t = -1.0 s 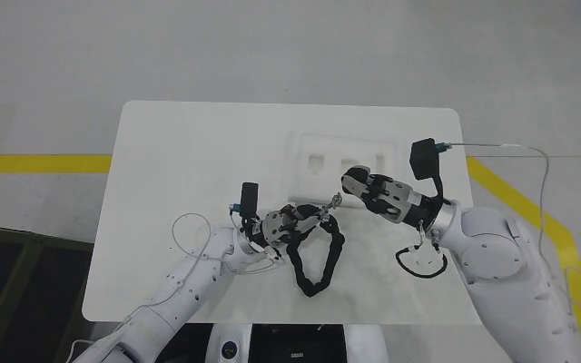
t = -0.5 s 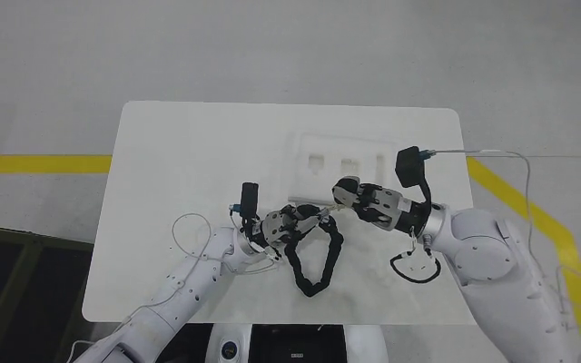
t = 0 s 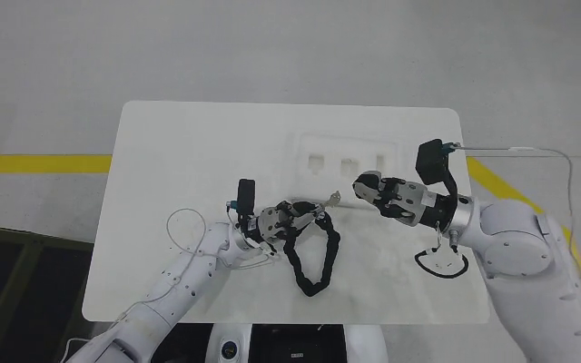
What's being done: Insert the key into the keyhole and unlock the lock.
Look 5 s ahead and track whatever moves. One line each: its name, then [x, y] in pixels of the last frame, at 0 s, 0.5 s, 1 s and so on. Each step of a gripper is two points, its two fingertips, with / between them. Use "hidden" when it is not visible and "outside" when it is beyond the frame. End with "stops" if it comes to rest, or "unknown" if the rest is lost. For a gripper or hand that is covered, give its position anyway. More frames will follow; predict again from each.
black chain lock: [312, 248] [311, 250] [310, 250] [307, 251] [307, 251] [307, 251] [307, 251] [309, 251] [303, 248] [293, 243] [283, 239]
silver keys on a ring: [332, 200] [336, 210] [332, 212] [329, 212] [329, 213] [330, 214] [330, 216] [326, 215] [310, 206] [286, 194] [264, 183]
robot's left gripper: [315, 209]/[315, 211] [317, 216]/[317, 217] [314, 217]/[314, 219] [311, 218]/[311, 220] [312, 217]/[312, 219] [311, 220]/[311, 221] [311, 222]/[311, 223] [314, 218]/[314, 219] [310, 217]/[310, 219] [285, 194]/[286, 195] [250, 195]/[250, 197]
robot's right gripper: [351, 186]/[351, 185] [353, 226]/[366, 176] [354, 230]/[369, 165] [340, 238]/[351, 169] [328, 236]/[333, 183] [325, 213]/[325, 211] [324, 218]/[324, 216] [318, 218]/[318, 217] [313, 221]/[316, 205] [323, 232]/[339, 169] [337, 219]/[366, 166]

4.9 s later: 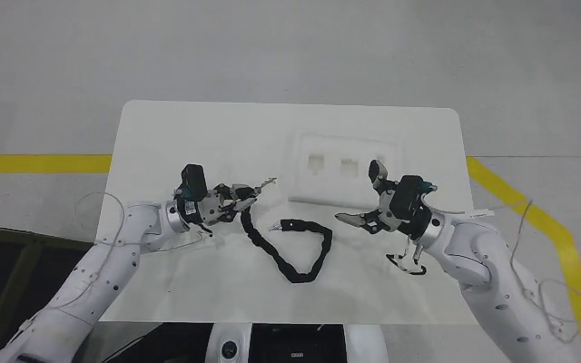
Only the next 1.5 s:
silver keys on a ring: [267, 183] [254, 183] stops
robot's left gripper: [256, 194]/[256, 195] [233, 194]/[234, 195] [225, 176]/[242, 209] [191, 137]/[228, 186]
robot's right gripper: [335, 221]/[364, 165] [342, 206]/[378, 160] stops

